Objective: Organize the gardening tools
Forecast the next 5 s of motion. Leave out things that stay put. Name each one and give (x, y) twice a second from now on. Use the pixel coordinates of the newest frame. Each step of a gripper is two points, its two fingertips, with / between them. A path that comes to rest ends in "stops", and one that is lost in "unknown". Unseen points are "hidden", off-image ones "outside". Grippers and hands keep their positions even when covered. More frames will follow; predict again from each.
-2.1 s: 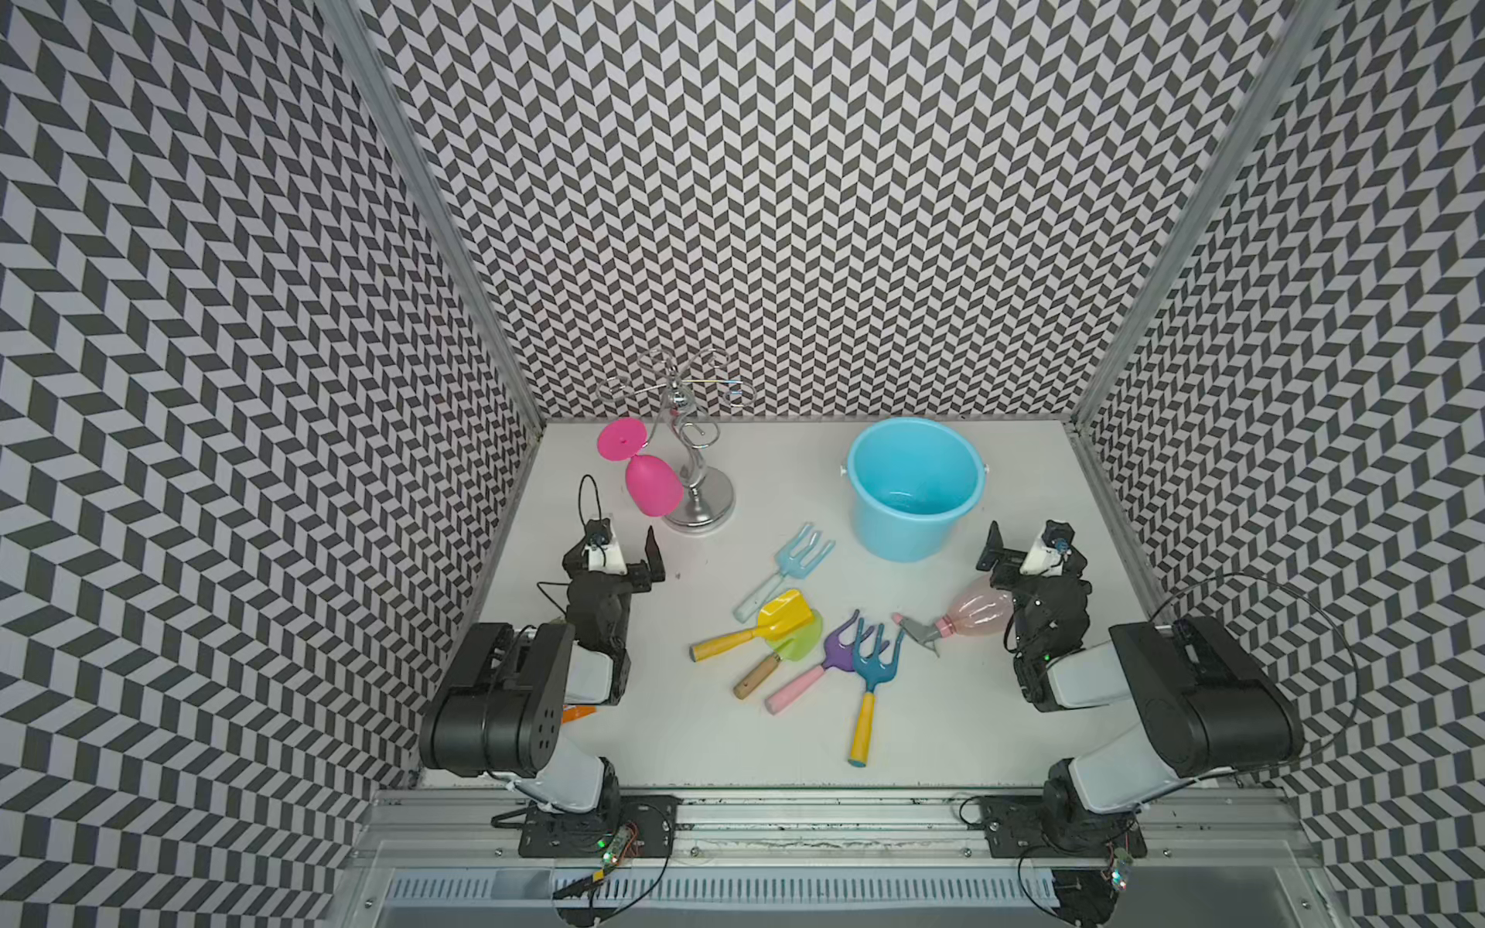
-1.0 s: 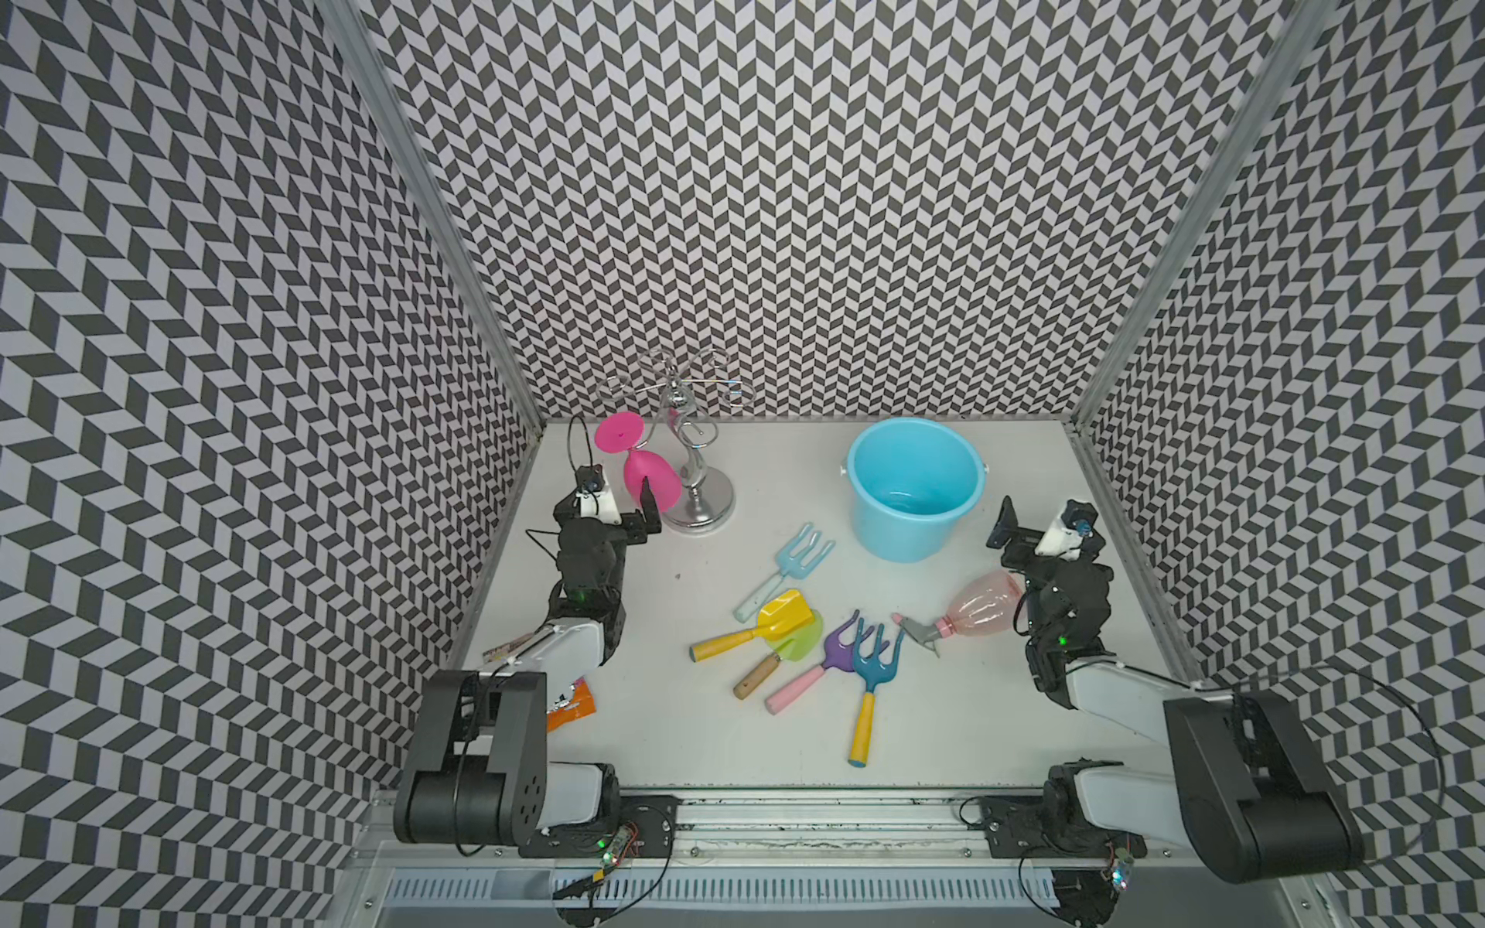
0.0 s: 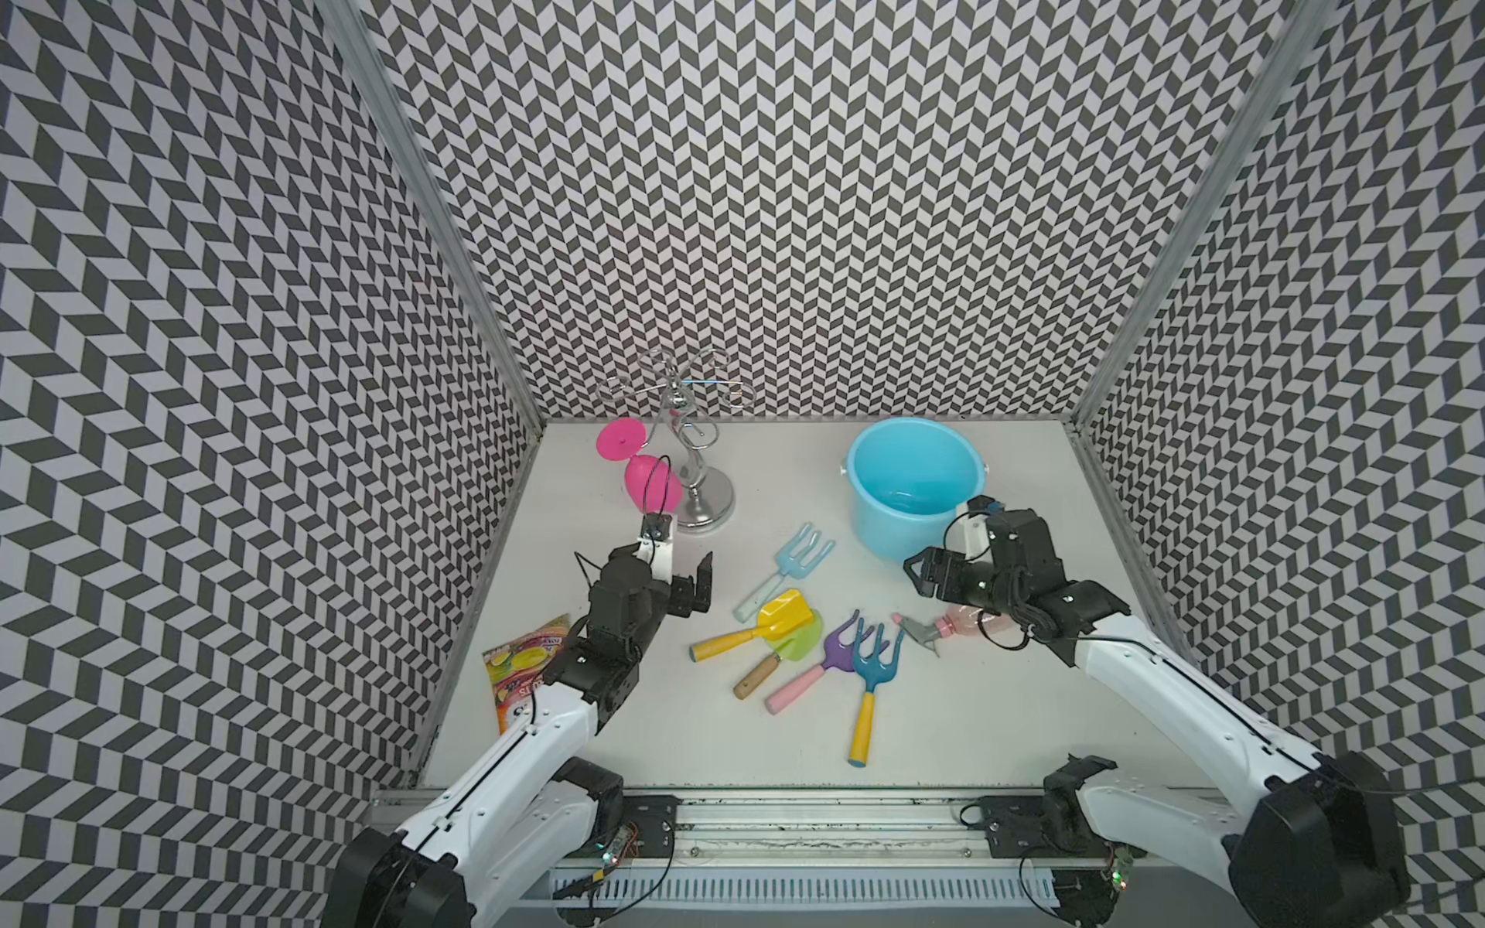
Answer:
teal rake with yellow handle: (870, 689) (870, 689) (870, 689) (868, 687) (855, 662) (861, 638) (870, 574) (903, 442) (905, 423) (903, 438) (905, 461)
robot's left gripper: (648, 543)/(708, 555) (692, 588)/(738, 583) (695, 594)/(740, 587) (695, 594)/(740, 587) (695, 596)/(740, 588) (695, 587)/(741, 579) (710, 566)/(755, 564) (749, 572)/(792, 581) stops
robot's right gripper: (905, 565)/(945, 573) (870, 669)/(909, 666) (856, 697)/(893, 692) (858, 697)/(879, 694) (843, 665)/(854, 662) (857, 640)/(868, 638) (858, 576)/(868, 574) (902, 438)/(914, 437) (904, 423)/(915, 423) (898, 443)/(908, 443) (891, 452)/(913, 453)

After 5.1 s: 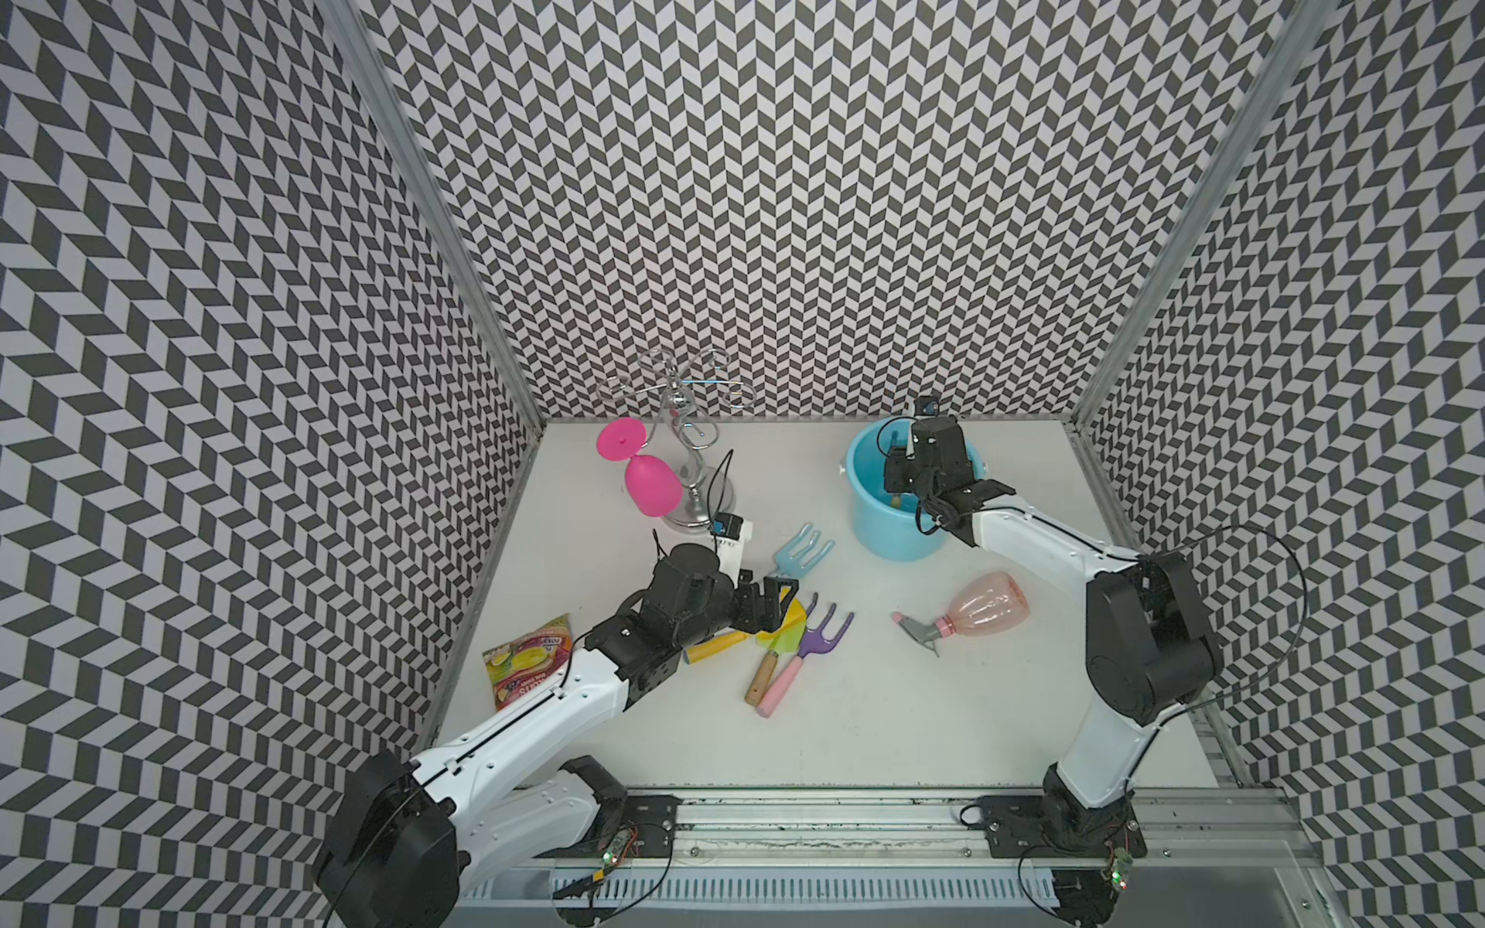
purple fork with pink handle: (805, 657) (805, 657) (805, 657) (805, 657) (805, 657) (820, 664) (834, 638) (848, 579) (859, 556) (870, 548) (871, 532)
robot's left gripper: (754, 576)/(798, 586) (755, 582)/(797, 592) (770, 615)/(803, 625) (790, 673)/(819, 688) (786, 667)/(816, 680) (803, 677)/(820, 685) (810, 665)/(820, 670) (831, 598)/(842, 604) (839, 572)/(850, 577) (860, 573)/(872, 580) (858, 569)/(873, 578)
robot's right gripper: (891, 452)/(913, 453) (904, 432)/(933, 434) (920, 494)/(949, 496) (916, 565)/(942, 567) (916, 568)/(941, 571) (916, 575)/(942, 577) (912, 569)/(938, 571) (894, 549)/(913, 542) (884, 555)/(896, 547) (863, 555)/(869, 549) (862, 545)/(864, 544)

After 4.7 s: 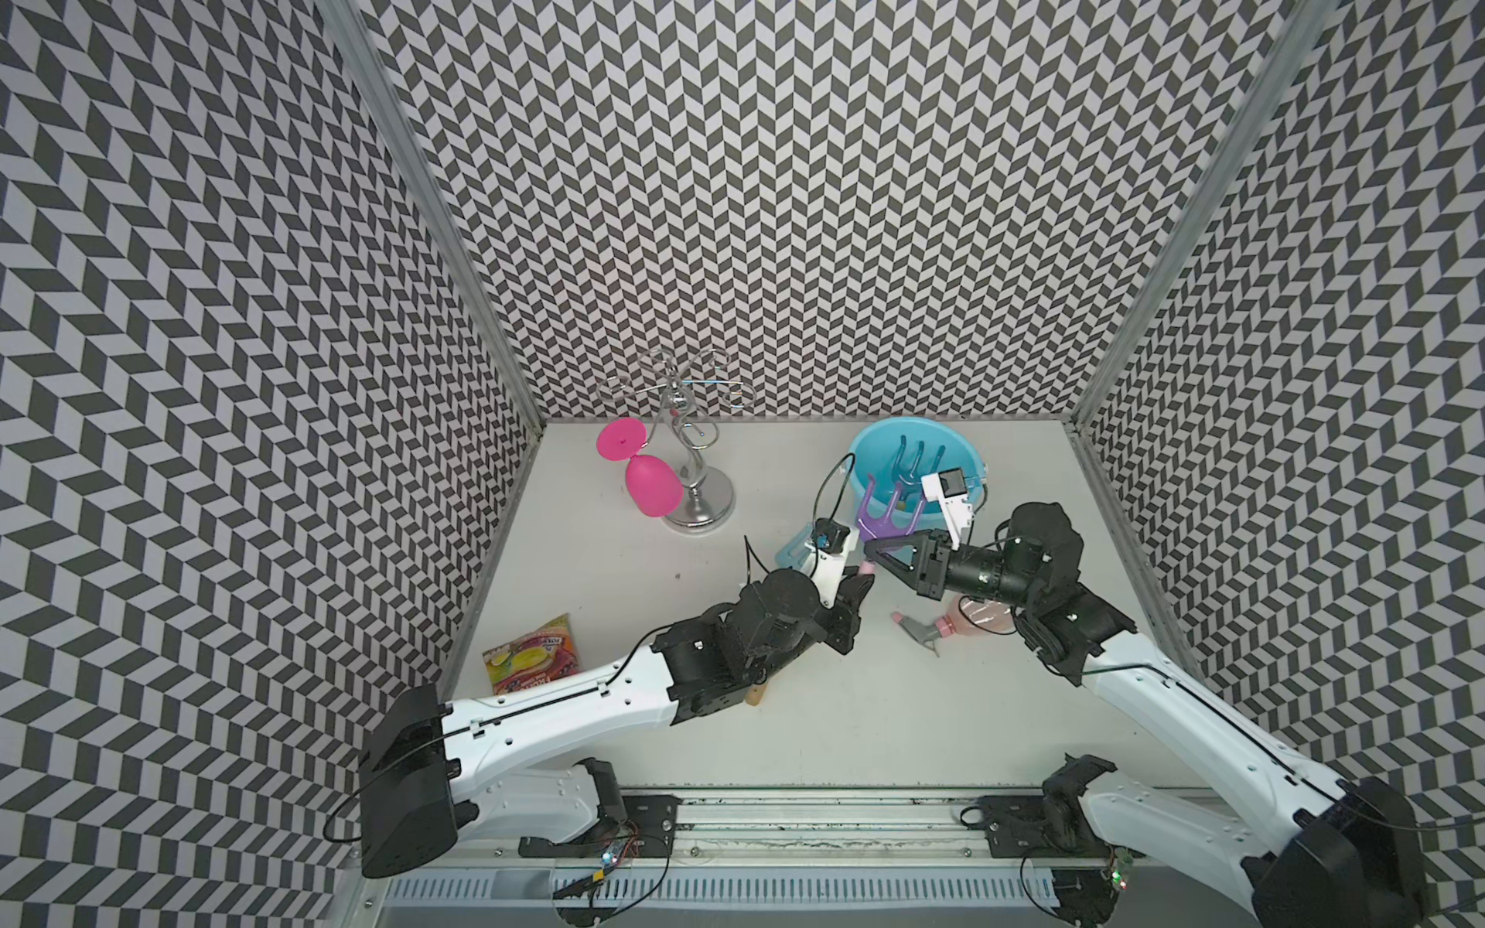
purple fork with pink handle: (870, 545) (872, 520) (900, 427) (900, 440) (899, 451) (904, 471) stops
robot's left gripper: (862, 572)/(873, 579) (836, 553)/(878, 575) (759, 571)/(812, 587) (736, 588)/(788, 599) (729, 585)/(780, 593) (728, 587)/(780, 593) (725, 585)/(776, 590) (739, 591)/(786, 596) (755, 637)/(791, 642) (758, 669)/(789, 674) (771, 686)/(785, 690)
robot's right gripper: (864, 548)/(866, 547) (867, 523)/(869, 522) (902, 415)/(908, 415) (905, 431)/(911, 432) (893, 444)/(900, 445) (886, 446)/(906, 449) (906, 412)/(931, 416) (929, 458)/(955, 462) (929, 527)/(952, 530) (925, 543)/(947, 547) (924, 546)/(947, 550)

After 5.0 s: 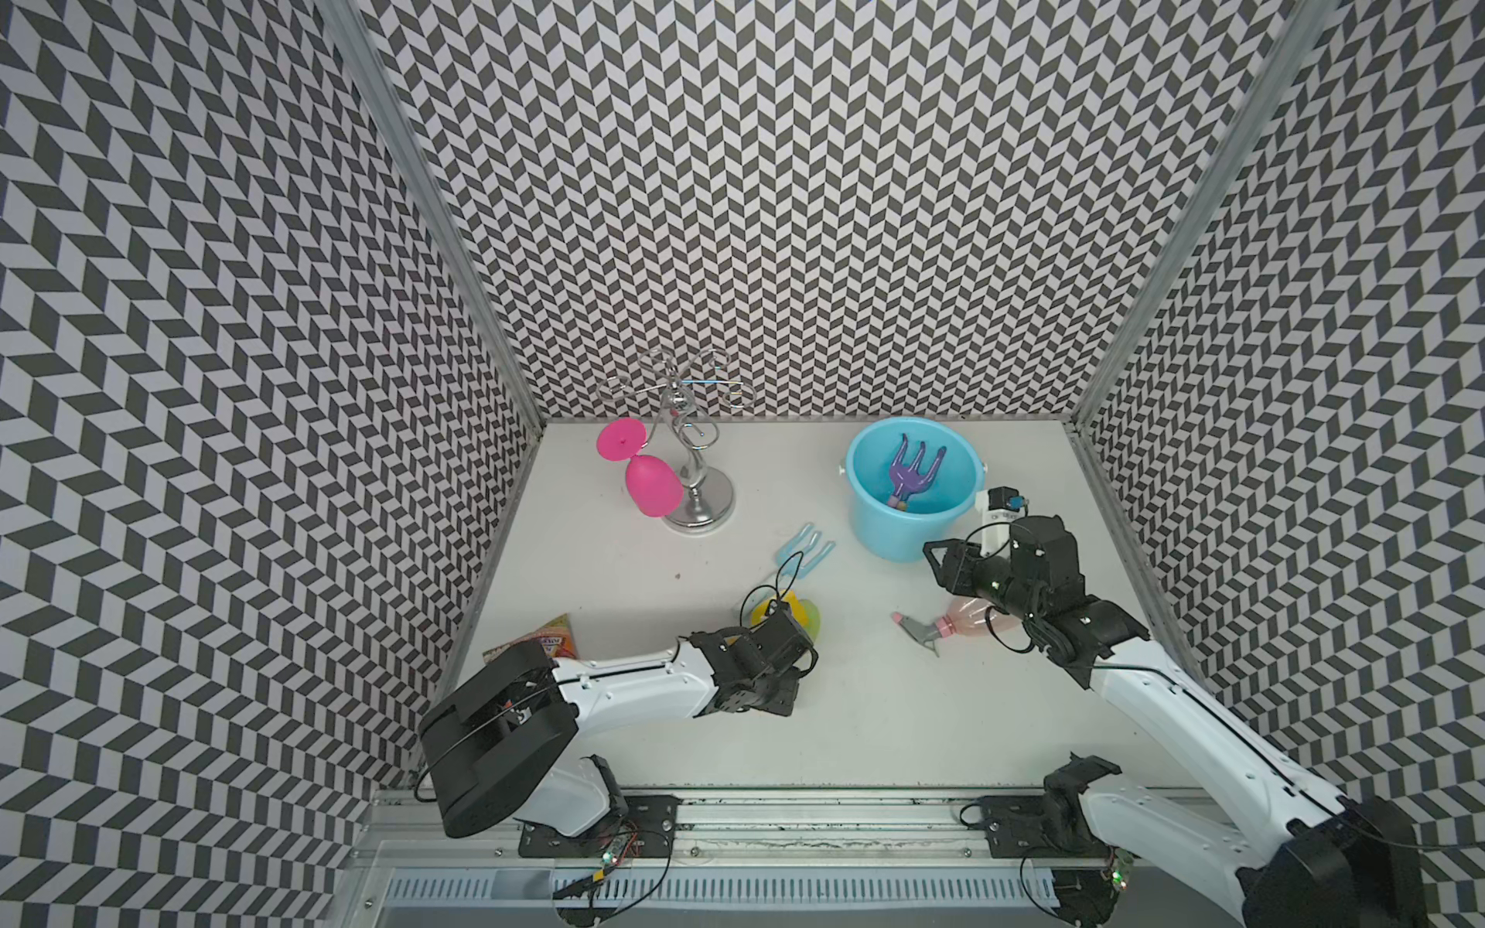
green trowel with wooden handle: (791, 647) (821, 629) (844, 561) (859, 519) (868, 512) (870, 511) (879, 482) (899, 428) (905, 416) (899, 433) (895, 443)
robot's left gripper: (773, 686)/(786, 689) (800, 664)/(814, 669) (826, 604)/(840, 609) (841, 564)/(856, 570) (854, 566)/(868, 573) (855, 562)/(869, 569) (828, 558)/(869, 580) (775, 566)/(819, 582) (743, 571)/(788, 580) stops
robot's right gripper: (925, 546)/(947, 550) (929, 544)/(952, 548) (903, 544)/(925, 543) (868, 555)/(880, 547) (856, 547)/(862, 539) (857, 539)/(860, 536) (858, 508)/(863, 506) (885, 436)/(895, 436) (893, 424)/(906, 425) (888, 443)/(900, 444) (883, 452)/(895, 453)

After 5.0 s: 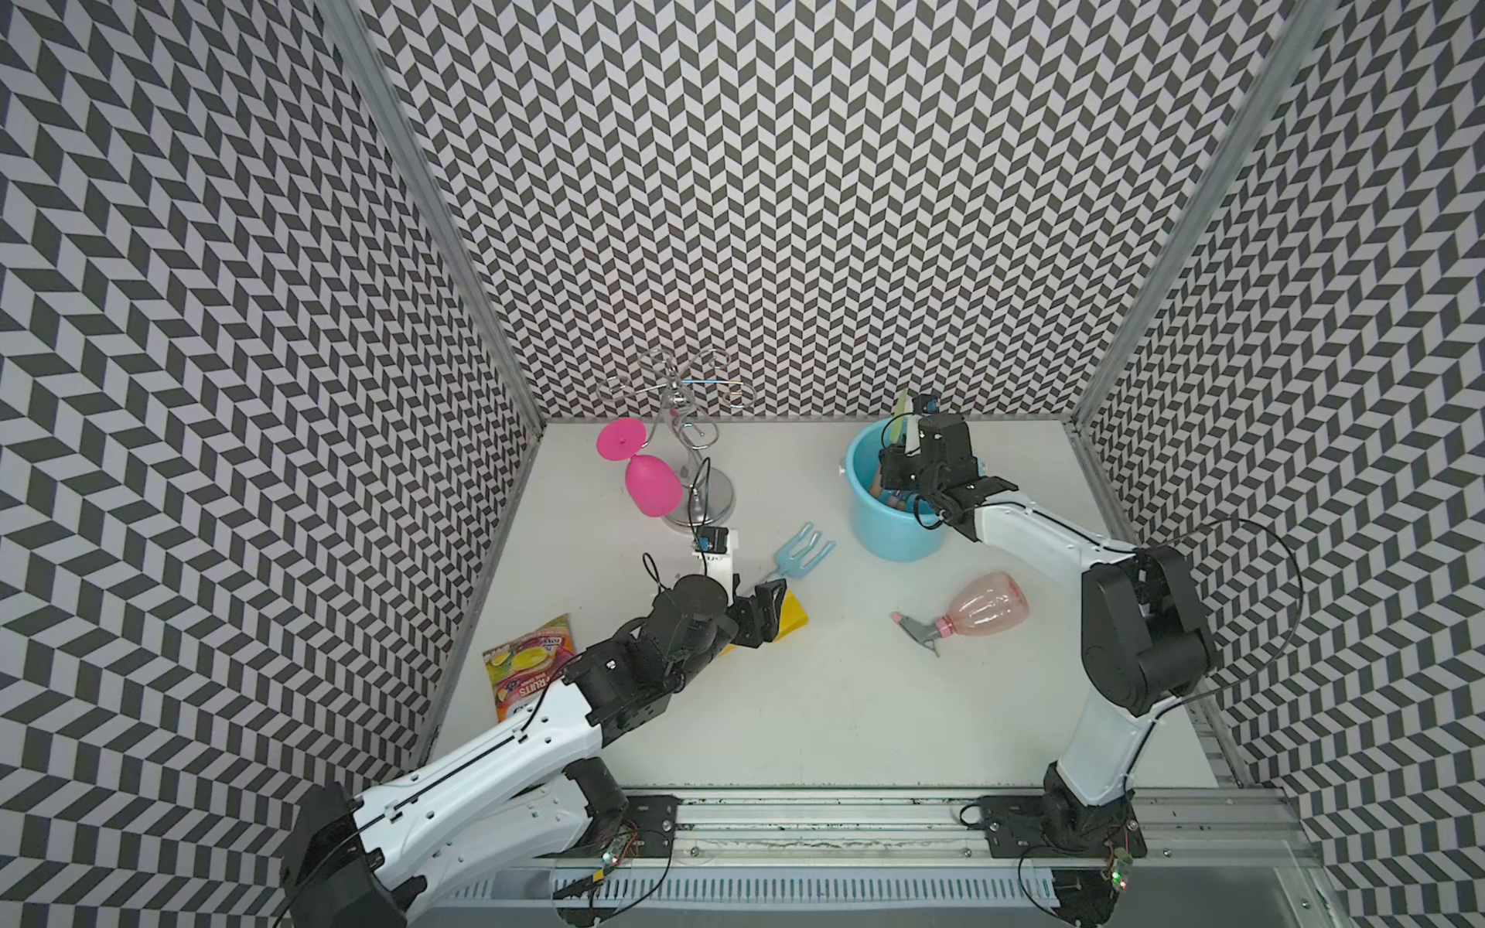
green trowel with wooden handle: (896, 441) (891, 471) stops
yellow shovel: (754, 629) (754, 629) (754, 629) (754, 629) (754, 629) (754, 629) (756, 633) (763, 645) (769, 649) (791, 625) (829, 558)
robot's left gripper: (739, 577)/(784, 583) (737, 580)/(782, 585) (738, 580)/(783, 585) (744, 585)/(788, 591) (723, 585)/(778, 583) (714, 615)/(762, 607) (730, 645)/(769, 641) (750, 667)/(785, 669) (756, 679)/(776, 681) (771, 668)/(785, 671) (814, 592)/(828, 596)
robot's right gripper: (883, 451)/(895, 452) (879, 445)/(901, 447) (895, 413)/(920, 415) (912, 434)/(936, 437) (913, 511)/(940, 512) (911, 544)/(937, 545) (909, 547)/(934, 547) (908, 548)/(933, 548) (908, 548)/(933, 549) (907, 548)/(932, 549) (888, 551)/(909, 549)

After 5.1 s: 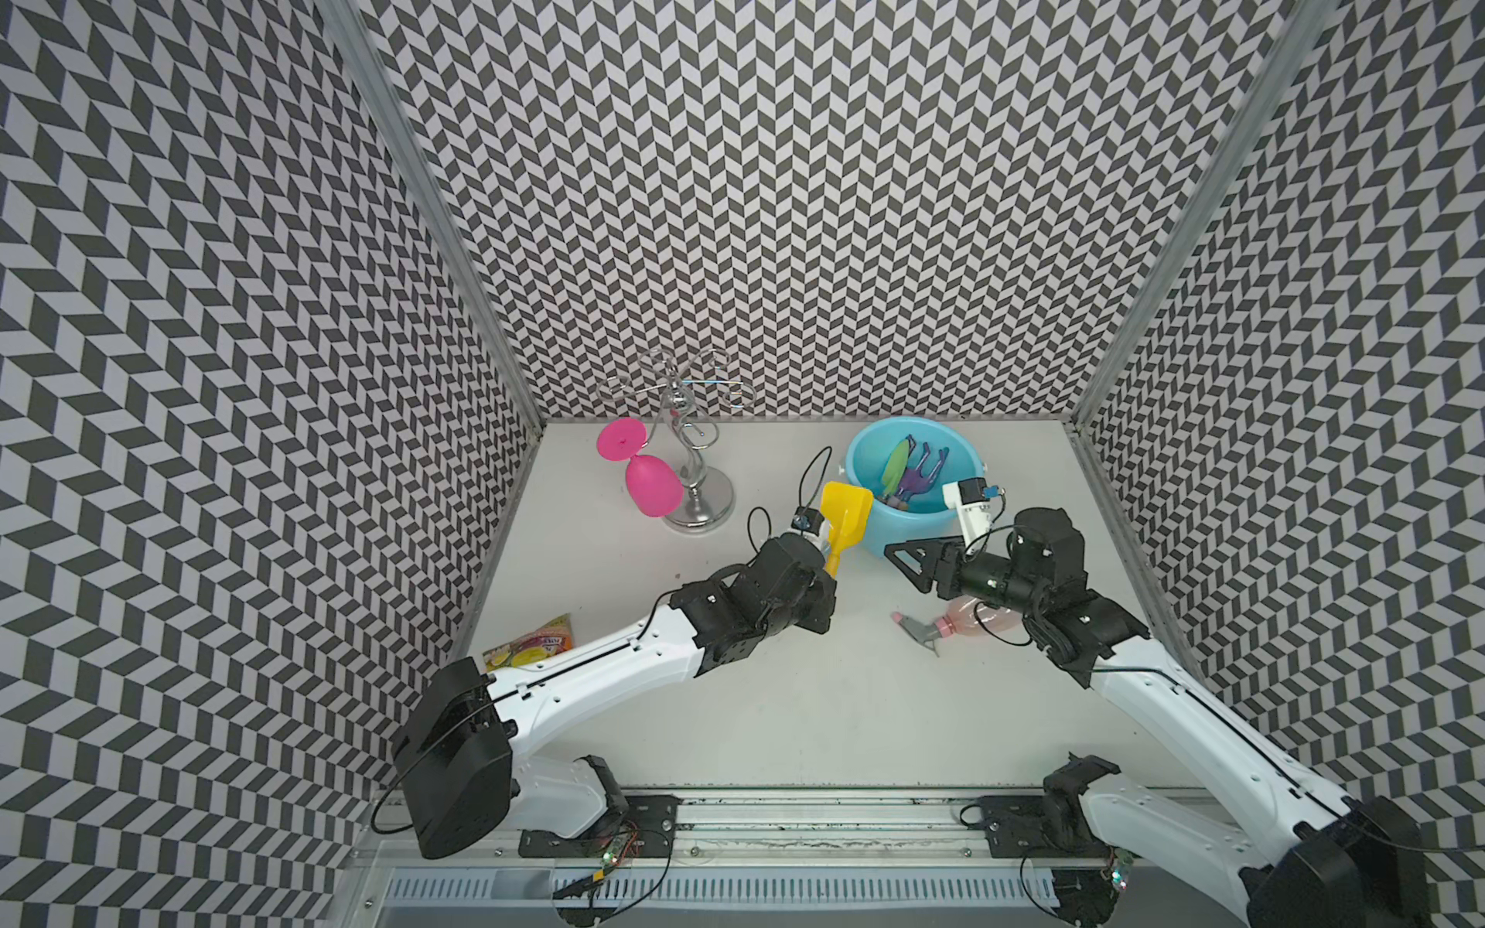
yellow shovel: (838, 543) (861, 517) (876, 517) (881, 517) (895, 495) (907, 443) (904, 426) (896, 435) (893, 450) (897, 463) (900, 466)
robot's left gripper: (821, 581)/(834, 586) (845, 563)/(858, 568) (861, 565)/(874, 572) (867, 564)/(880, 572) (843, 550)/(884, 573) (773, 559)/(820, 575) (744, 570)/(790, 579) stops
robot's right gripper: (884, 550)/(903, 547) (866, 552)/(879, 546) (863, 544)/(872, 538) (865, 542)/(869, 539) (872, 524)/(876, 522) (899, 440)/(907, 440) (898, 432)/(908, 433) (888, 442)/(898, 444) (880, 448)/(895, 450) (888, 421)/(912, 425) (921, 408)/(949, 413)

